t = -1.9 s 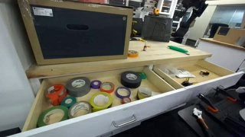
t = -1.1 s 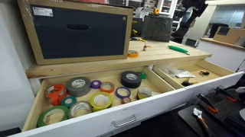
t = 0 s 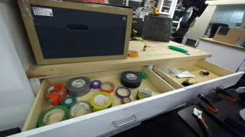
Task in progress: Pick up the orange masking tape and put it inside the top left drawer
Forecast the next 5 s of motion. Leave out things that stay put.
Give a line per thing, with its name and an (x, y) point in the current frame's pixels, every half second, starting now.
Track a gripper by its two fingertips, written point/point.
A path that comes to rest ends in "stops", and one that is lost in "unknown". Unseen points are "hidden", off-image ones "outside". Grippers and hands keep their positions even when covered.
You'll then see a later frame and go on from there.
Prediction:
gripper: (187, 23)/(179, 17) (187, 23)/(179, 17) (184, 23)/(176, 18) (172, 21)/(163, 16) (163, 24)/(155, 21) (155, 29)/(147, 25) (153, 32)/(146, 29) (154, 33)/(147, 31) (149, 40)/(143, 39) (147, 44)/(141, 46) (143, 48)/(137, 50)

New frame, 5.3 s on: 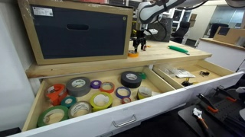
orange masking tape: (133, 54) (134, 54) (134, 53) (134, 53) (134, 53) (135, 53) (136, 53) (140, 43) (144, 34) (145, 33) (147, 46)
gripper: (142, 50)/(136, 51) (139, 51)/(137, 52) (138, 50)/(138, 50) (141, 47)/(137, 48) (142, 48)/(136, 49) (142, 51)/(137, 52) (140, 53)/(139, 53) (144, 44)/(142, 44) (147, 34)/(146, 34) (148, 34)/(147, 34) (149, 32)/(148, 32)

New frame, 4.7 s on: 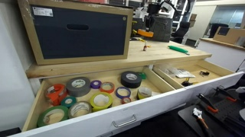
orange masking tape: (145, 33) (148, 57) (150, 81) (151, 86) (151, 88) stops
gripper: (148, 33)/(147, 33) (154, 35)/(153, 36) (164, 27)/(161, 27) (170, 14)/(163, 13) (165, 10)/(160, 9) (156, 12)/(154, 11) (149, 20)/(148, 20) (150, 20)/(148, 21) (159, 24)/(156, 25) (164, 26)/(163, 26) (163, 27)/(162, 27)

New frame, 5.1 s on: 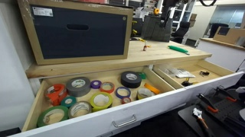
gripper: (163, 27)/(161, 27) (161, 36)/(158, 38) (169, 49)/(166, 53) (175, 68)/(171, 72) (163, 77)/(158, 81) (147, 80)/(142, 84) (144, 79)/(138, 81) (149, 77)/(141, 78) (158, 81)/(149, 80) (160, 82)/(151, 79) (158, 83)/(149, 79)

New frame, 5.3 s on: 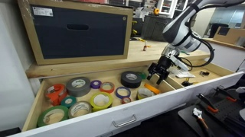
orange masking tape: (152, 89) (152, 89) (151, 89) (148, 90) (144, 89) (144, 87) (148, 88) (148, 89) (146, 90) (144, 88) (146, 83)
yellow and black striped tape: (145, 94) (145, 94) (145, 95) (143, 96) (142, 97) (143, 97) (144, 97) (145, 97) (144, 97) (142, 97) (140, 97)
gripper: (158, 84)/(149, 80) (152, 84)/(143, 80) (147, 87)/(140, 84) (144, 90)/(141, 89) (142, 88)/(140, 87) (141, 86)/(139, 86) (146, 89)/(145, 89) (150, 91)/(149, 91) (148, 89)/(147, 90) (141, 90)/(140, 90) (144, 83)/(143, 83)

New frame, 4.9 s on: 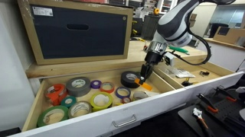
orange masking tape: (143, 84) (155, 84) (158, 85) (157, 86) (155, 89) (154, 92) stops
gripper: (141, 85)/(140, 84) (154, 83)/(153, 84) (159, 85)/(159, 86) (156, 88)/(155, 89) (155, 90)/(155, 91) (155, 88)/(155, 92) (158, 75)/(158, 82) (176, 49)/(176, 52) (186, 34)/(181, 35) (185, 27)/(179, 26) (184, 17)/(176, 15)

